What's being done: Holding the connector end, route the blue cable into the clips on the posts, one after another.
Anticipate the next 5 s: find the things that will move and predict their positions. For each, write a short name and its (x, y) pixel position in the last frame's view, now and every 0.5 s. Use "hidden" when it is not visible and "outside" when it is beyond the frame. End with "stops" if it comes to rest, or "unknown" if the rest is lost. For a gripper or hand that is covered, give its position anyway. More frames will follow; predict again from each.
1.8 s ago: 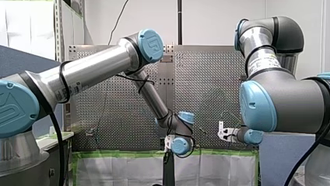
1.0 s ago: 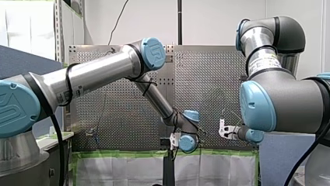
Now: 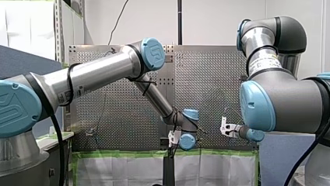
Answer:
robot's left gripper: (194, 135) (193, 130) (192, 134) (190, 131) (186, 129) (186, 129) (186, 132) (191, 127) (194, 132) (198, 132) (195, 131)
robot's right gripper: (227, 130) (228, 126) (229, 128) (230, 129) (229, 126) (228, 126) (228, 126) (229, 128) (231, 136) (229, 133) (227, 133)

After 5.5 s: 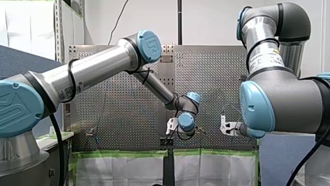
robot's left gripper: (192, 131) (193, 132) (192, 129) (191, 131) (191, 129) (189, 120) (189, 123) (184, 134) (185, 136) (190, 134) (189, 142)
robot's right gripper: (229, 128) (228, 134) (229, 139) stops

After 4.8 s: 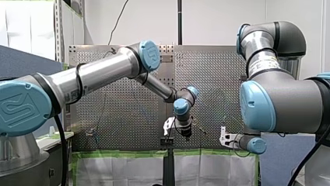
blue cable: (163, 123) (162, 125) (162, 125) (162, 126) (161, 128) (160, 131) stops
robot's left gripper: (189, 135) (188, 149) (191, 144) (191, 149) (188, 152) (186, 158) (184, 164) (184, 163) (185, 160) (183, 159) (186, 159)

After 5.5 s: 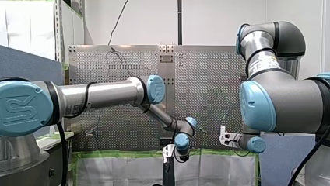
blue cable: (160, 131) (161, 128) (162, 126) stops
robot's left gripper: (186, 157) (188, 149) (193, 150) (196, 144) (198, 140) (200, 138) (201, 141) (202, 138) (201, 136) (199, 134) (197, 138)
robot's right gripper: (227, 138) (230, 137) (233, 139) (237, 140) (234, 139) (232, 142) (233, 142) (232, 139) (231, 137) (231, 135) (230, 134)

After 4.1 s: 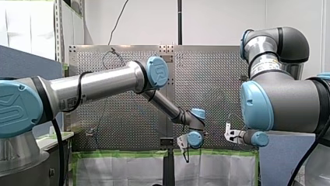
robot's left gripper: (201, 136) (199, 133) (197, 136) (197, 129) (198, 134) (197, 137) (196, 133) (195, 131) (192, 134) (194, 139) (200, 129)
robot's right gripper: (231, 137) (230, 135) (230, 134) (230, 132) (228, 135) (228, 134) (229, 132) stops

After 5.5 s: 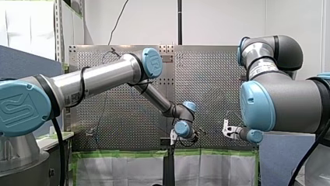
blue cable: (162, 127) (162, 127) (162, 127) (163, 126) (164, 125) (165, 124) (165, 123) (166, 122) stops
robot's left gripper: (196, 137) (204, 137) (203, 134) (202, 135) (198, 132) (199, 117) (200, 104) (192, 93) (185, 84) (175, 79) (167, 73)
robot's right gripper: (228, 132) (228, 132) (228, 132) (228, 132) (228, 132) (228, 132) (228, 132) (228, 132) (233, 133) (236, 132) (239, 122)

